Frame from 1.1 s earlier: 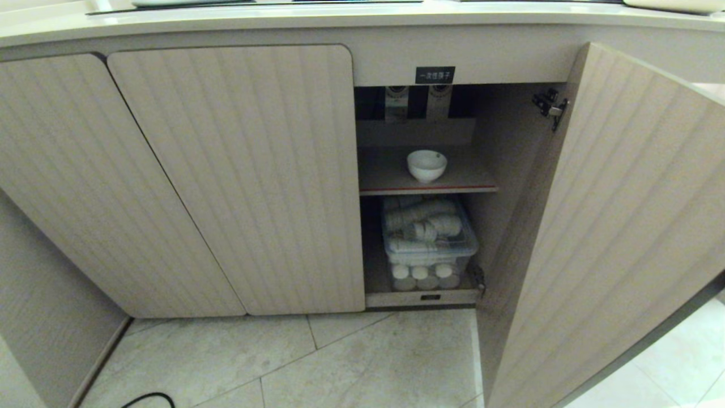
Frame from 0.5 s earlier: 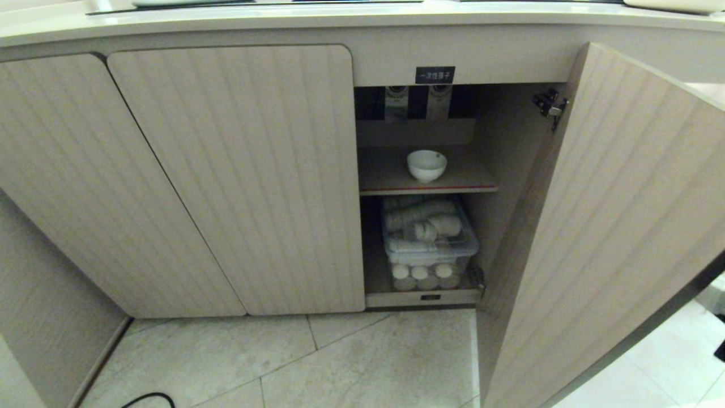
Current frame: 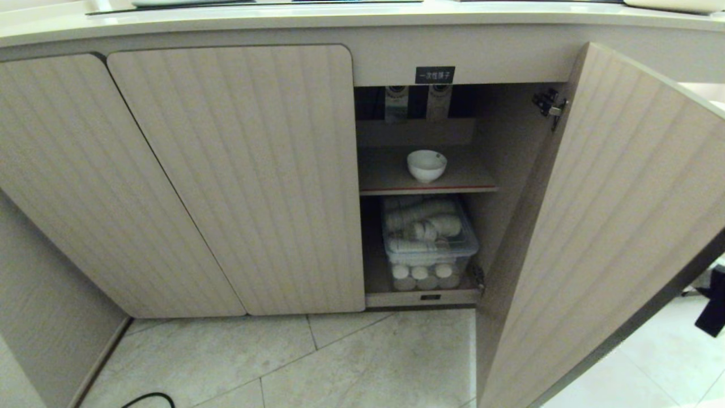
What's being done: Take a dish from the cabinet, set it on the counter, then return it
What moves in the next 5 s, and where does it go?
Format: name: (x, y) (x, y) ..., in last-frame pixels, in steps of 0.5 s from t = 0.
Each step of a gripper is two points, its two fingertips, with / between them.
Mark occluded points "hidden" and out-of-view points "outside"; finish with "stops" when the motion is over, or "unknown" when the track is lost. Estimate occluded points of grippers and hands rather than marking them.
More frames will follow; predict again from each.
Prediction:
ribbed beige cabinet door: (599, 233) (584, 231) (568, 229) (555, 227) (533, 222) (511, 216) (489, 204) (473, 193) (467, 188) (463, 181) (460, 177)
robot's right gripper: (633, 239)/(635, 238) (609, 234)/(611, 234) (586, 229)/(588, 228) (565, 221)/(566, 221) (537, 219)/(538, 218) (510, 202)/(512, 202) (490, 184)/(492, 183) (487, 147)/(489, 147) (506, 137)/(508, 137) (546, 154)/(549, 154) (609, 186)/(612, 186)

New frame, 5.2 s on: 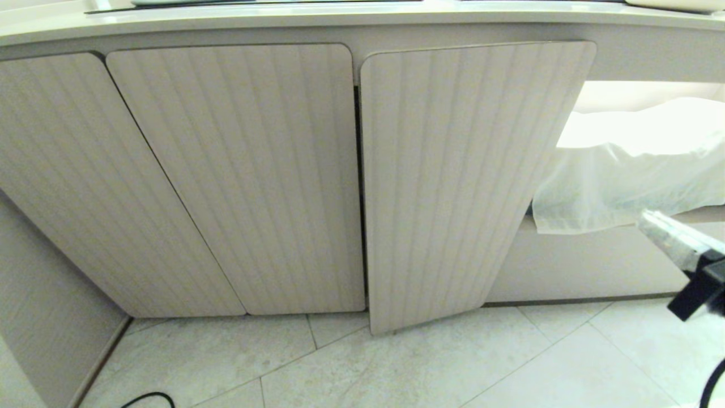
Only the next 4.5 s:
robot's right gripper: (636, 214)/(638, 214) (676, 292)/(679, 291) (700, 346)/(703, 345) outside outside outside stops

